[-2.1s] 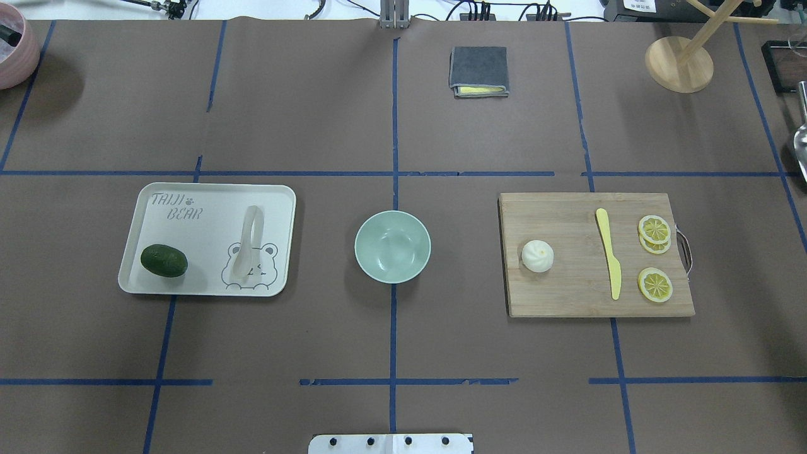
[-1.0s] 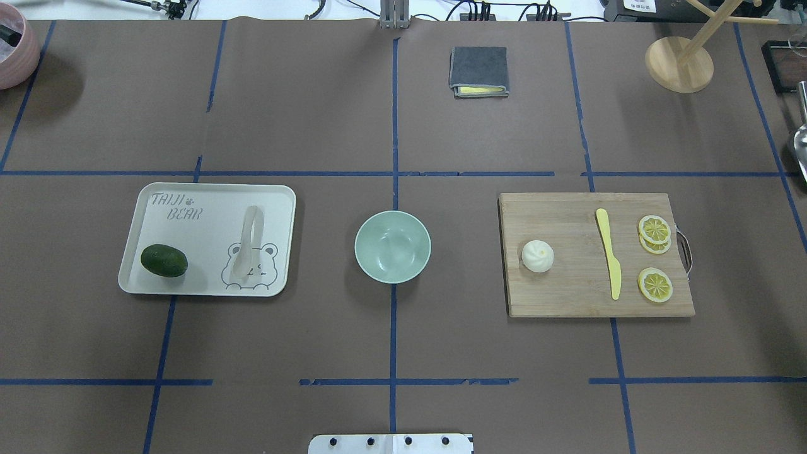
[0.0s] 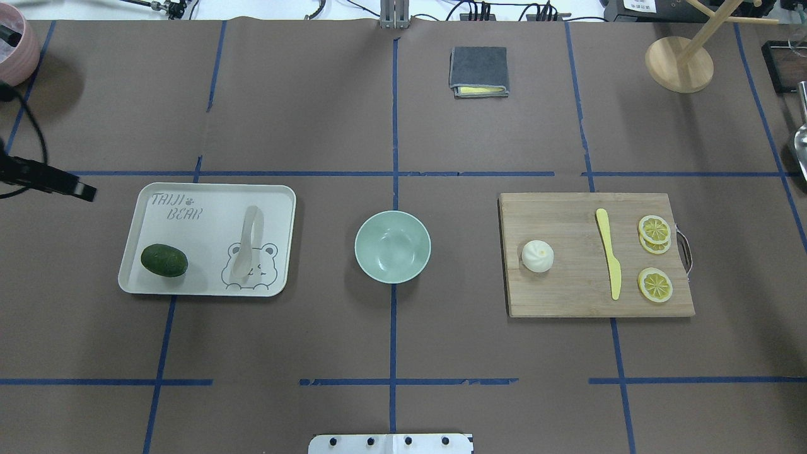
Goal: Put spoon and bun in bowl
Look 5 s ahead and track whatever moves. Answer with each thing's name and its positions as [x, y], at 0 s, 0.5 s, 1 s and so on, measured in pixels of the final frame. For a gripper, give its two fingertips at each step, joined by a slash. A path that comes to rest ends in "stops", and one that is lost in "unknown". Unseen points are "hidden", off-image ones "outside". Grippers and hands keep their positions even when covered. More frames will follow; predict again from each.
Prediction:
white soup spoon: [246, 245] [246, 245] [246, 245] [246, 245] [246, 245] [246, 245] [302, 235] [360, 226] [397, 224] [391, 236] [391, 236]
robot's left gripper: [49, 186]/[88, 195] [178, 215]/[222, 217] [219, 228]/[259, 231] [224, 229]/[262, 233] [230, 229]/[261, 232] [247, 229]/[255, 230] [280, 211]/[288, 210] [363, 200]/[371, 199] [391, 209]/[400, 208] [338, 206]/[369, 205] [246, 162]/[276, 163]
robot's right gripper: outside outside outside outside outside outside outside outside outside [727, 237]/[766, 233] [573, 247]/[617, 249]

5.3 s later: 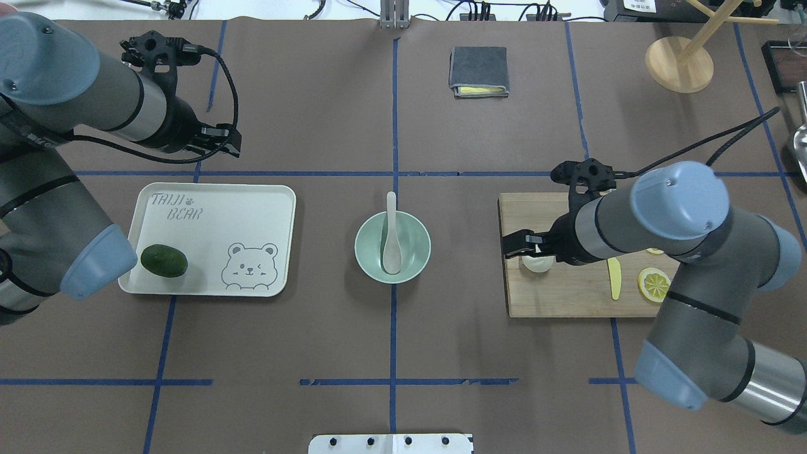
white steamed bun: [537, 256] [537, 256] [537, 256] [537, 256] [537, 256] [537, 256] [537, 256] [536, 256] [516, 247] [441, 232] [387, 236]
robot's left gripper: [206, 149]/[238, 151] [199, 148]/[233, 150] [200, 150]/[234, 151] [199, 150]/[233, 151] [199, 149]/[234, 151] [198, 149]/[233, 151] [198, 150]/[233, 151] [198, 150]/[233, 151] [197, 147]/[232, 148] [176, 139]/[212, 142] [155, 134]/[208, 140]
robot's right gripper: [511, 253]/[558, 256] [507, 259]/[555, 260] [512, 260]/[559, 261] [516, 261]/[558, 262] [521, 255]/[558, 256] [524, 252]/[559, 253] [527, 254]/[558, 255] [535, 255]/[550, 255] [516, 247]/[521, 247] [439, 227]/[444, 228] [388, 230]/[392, 231]

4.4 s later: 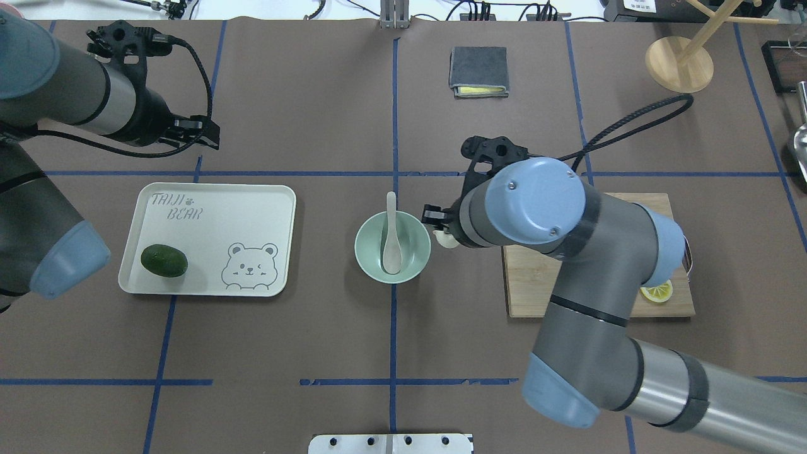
white steamed bun: [448, 232] [394, 235] [390, 252] [400, 261] stops
robot's left gripper: [179, 141]/[215, 143] [157, 135]/[208, 140] [155, 135]/[208, 141] [147, 138]/[199, 145] [63, 122]/[116, 138] outside outside outside outside stops
robot's right gripper: [449, 229]/[455, 230] [390, 228]/[394, 230] [389, 244]/[393, 246] [382, 240]/[418, 250] [464, 213]/[515, 225] [646, 185]/[699, 183] outside outside outside outside outside

